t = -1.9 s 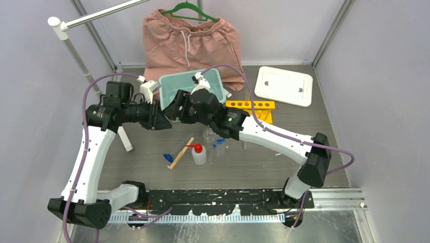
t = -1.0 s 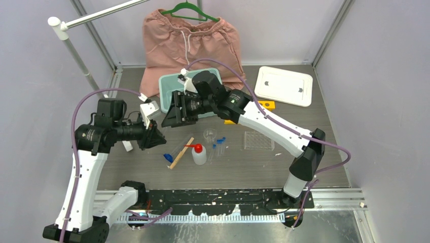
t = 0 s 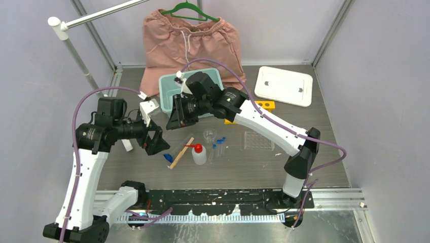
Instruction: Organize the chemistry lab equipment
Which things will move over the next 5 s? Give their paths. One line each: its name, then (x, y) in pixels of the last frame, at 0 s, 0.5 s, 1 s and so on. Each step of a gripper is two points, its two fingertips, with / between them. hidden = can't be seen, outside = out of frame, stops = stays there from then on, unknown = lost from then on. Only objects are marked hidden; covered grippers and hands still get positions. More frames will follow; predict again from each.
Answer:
clear glass test tube: (166, 130) (239, 115) (261, 112) (261, 111) (261, 111) (261, 111) (260, 111) (259, 111) hidden (259, 109) (259, 109)
robot's left gripper: (160, 129)/(170, 145) (156, 127)/(170, 138) stops
robot's right gripper: (168, 127)/(171, 127) (243, 109)/(246, 109) (262, 106)/(265, 106) (261, 105)/(264, 106) (261, 106)/(264, 106) (261, 107)/(264, 108) (260, 110)/(263, 111) (259, 113)/(262, 113) (257, 108)/(263, 110) (226, 135)/(231, 136) (223, 140)/(227, 141)

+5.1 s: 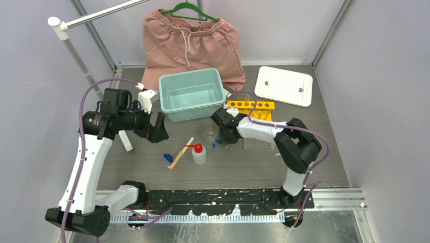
blue-capped test tube: (223, 146) (227, 144) (209, 131) (186, 118) (172, 117) (170, 118) (168, 121) (166, 124) (173, 123) (199, 117) (238, 122)
robot's left gripper: (152, 127)/(168, 136) (153, 126)/(168, 135) (158, 124)/(173, 133) (171, 120)/(182, 125) (175, 122)/(180, 124) (176, 125)/(177, 126) (172, 131)/(173, 133) (171, 132)/(172, 134) (171, 132)/(172, 134) (163, 124)/(175, 136) (156, 124)/(171, 134)
robot's right gripper: (223, 142)/(227, 142) (226, 140)/(228, 141) (227, 118)/(230, 118) (182, 111)/(185, 111) (171, 112)/(173, 112) (167, 111)/(177, 112) (167, 116)/(176, 117) (166, 121)/(172, 121) (167, 123)/(170, 123) (190, 112)/(193, 112) (250, 120)/(253, 120)

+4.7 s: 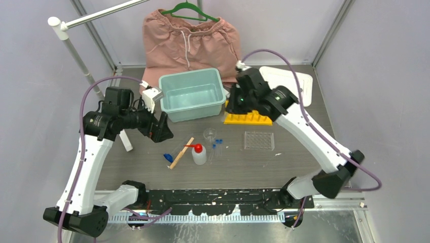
blue-capped test tube: (226, 113) (248, 129) (246, 130) (245, 131) (244, 133) (243, 133) (244, 132) hidden hidden hidden hidden
robot's right gripper: (225, 109)/(229, 109) (251, 125)/(254, 125) (247, 122)/(250, 122) (248, 127)/(252, 127) (247, 127)/(250, 128) (244, 127)/(247, 127) (241, 127)/(250, 128) (235, 122)/(243, 123) (219, 142)/(225, 142) (219, 144)/(224, 145) (226, 141)/(229, 141)

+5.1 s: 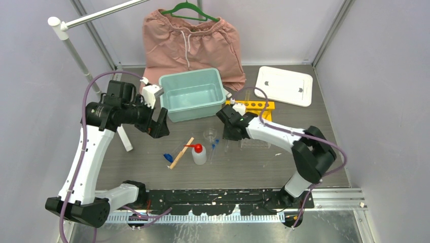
blue-capped test tube: (226, 143) (202, 120) (187, 119) (173, 118) (172, 118) (172, 127) (171, 128) (171, 129) (171, 129) (200, 123) (243, 132)
robot's left gripper: (153, 122)/(169, 132) (158, 122)/(173, 131) (167, 128)/(178, 134) (173, 129)/(179, 131) (173, 131)/(174, 131) (170, 137)/(171, 138) (170, 138)/(170, 139) (170, 139)/(170, 140) (169, 139)/(170, 140) (162, 131)/(173, 145) (159, 130)/(173, 141)
robot's right gripper: (227, 137)/(229, 138) (201, 111)/(204, 112) (176, 114)/(179, 115) (172, 112)/(175, 113) (170, 113)/(175, 114) (167, 118)/(177, 121) (167, 122)/(173, 124) (169, 123)/(173, 124) (170, 127)/(172, 127) (198, 118)/(201, 118) (246, 129)/(250, 129)

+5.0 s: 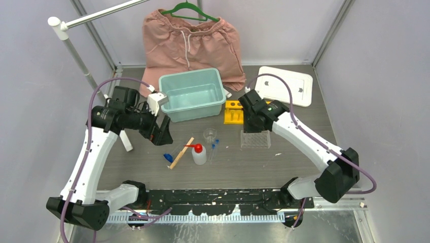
blue-capped test tube: (215, 149) (215, 149) (215, 149) (215, 149) (215, 149) (215, 149) (215, 149) (215, 149) (216, 148) hidden (277, 174)
robot's right gripper: (247, 131)/(250, 130) (246, 134)/(249, 134) (245, 133)/(248, 133) (246, 134)/(249, 134) (245, 136)/(248, 136) (238, 129)/(247, 129) (215, 140)/(221, 140) (214, 144)/(220, 144) (218, 146)/(223, 147) (215, 144)/(220, 145) (218, 146)/(222, 147)

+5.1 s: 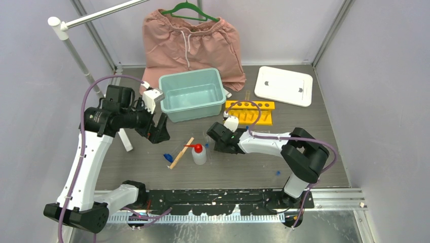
blue-capped test tube: (210, 152) (210, 152) (209, 152) (209, 152) (218, 152) (200, 128) (179, 117) (174, 116) (172, 123) (169, 127) (169, 127)
robot's left gripper: (155, 125)/(170, 137) (155, 125)/(170, 137) (155, 125)/(170, 137) (155, 125)/(170, 137) (156, 125)/(171, 137) (163, 123)/(176, 133) (173, 122)/(180, 126) (174, 123)/(175, 124) (171, 132)/(171, 133) (170, 135)/(170, 136) (170, 135)/(170, 136)
robot's right gripper: (218, 146)/(223, 147) (213, 147)/(219, 148) (207, 152)/(213, 152) (208, 152)/(211, 152) (220, 152)/(222, 152) (199, 126)/(201, 126) (175, 115)/(177, 116) (171, 114)/(175, 115) (174, 112)/(183, 114) (171, 123)/(178, 124) (170, 124)/(173, 125)

